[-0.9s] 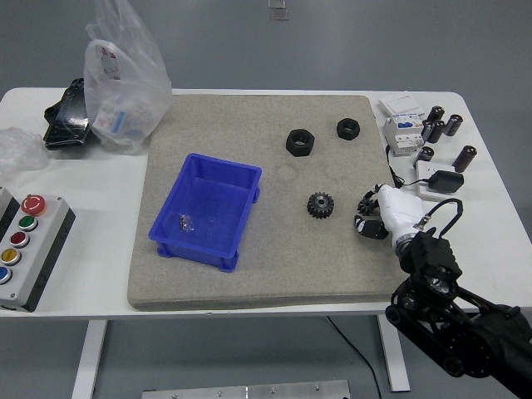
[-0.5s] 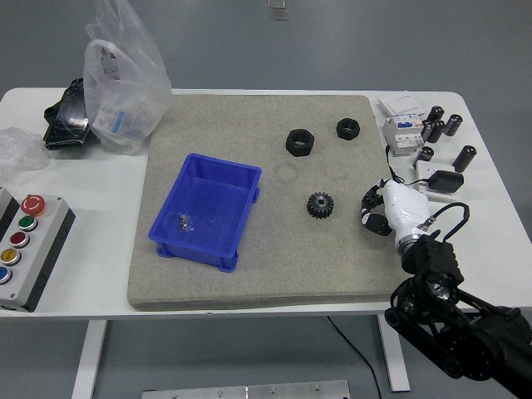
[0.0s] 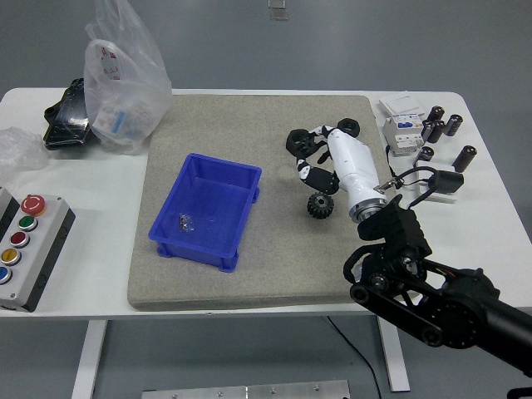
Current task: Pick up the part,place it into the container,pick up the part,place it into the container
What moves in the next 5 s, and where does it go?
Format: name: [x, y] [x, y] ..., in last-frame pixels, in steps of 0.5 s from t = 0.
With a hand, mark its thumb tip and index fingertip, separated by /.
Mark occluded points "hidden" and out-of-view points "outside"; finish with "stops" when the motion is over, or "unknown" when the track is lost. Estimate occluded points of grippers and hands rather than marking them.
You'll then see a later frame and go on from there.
small black gear: [304, 151] [226, 182] [221, 205] [218, 216] [212, 235] [209, 247] stops
large black gear: [320, 205] [320, 205] [320, 205] [320, 205] [320, 205] [320, 205] [320, 205] [321, 204] [272, 175] [224, 179] [218, 193]
white and black robot hand: [299, 161]/[299, 147] [227, 193]/[221, 176] [222, 209]/[215, 194] [224, 195]/[221, 175] [258, 192]/[258, 168] [285, 203]/[288, 170] [301, 226]/[309, 187] [308, 214]/[314, 192] [262, 186]/[266, 159] [217, 194]/[218, 163] [212, 210]/[210, 177]

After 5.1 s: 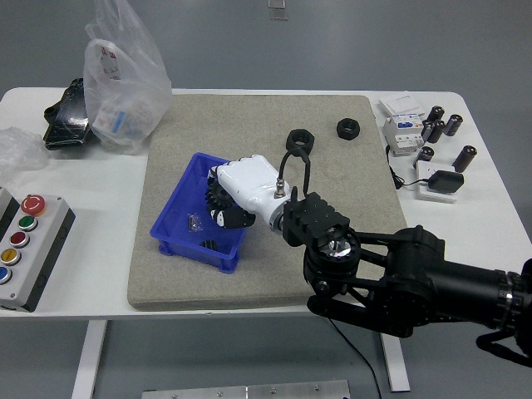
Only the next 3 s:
large black gear: [219, 196] [224, 207] [232, 220] stops
white and black robot hand: [213, 213]/[210, 180] [212, 215]/[207, 175] [226, 198]/[225, 148] [313, 149]/[323, 112] [363, 178]/[370, 165] [418, 174]/[414, 152] [431, 167]/[421, 145]

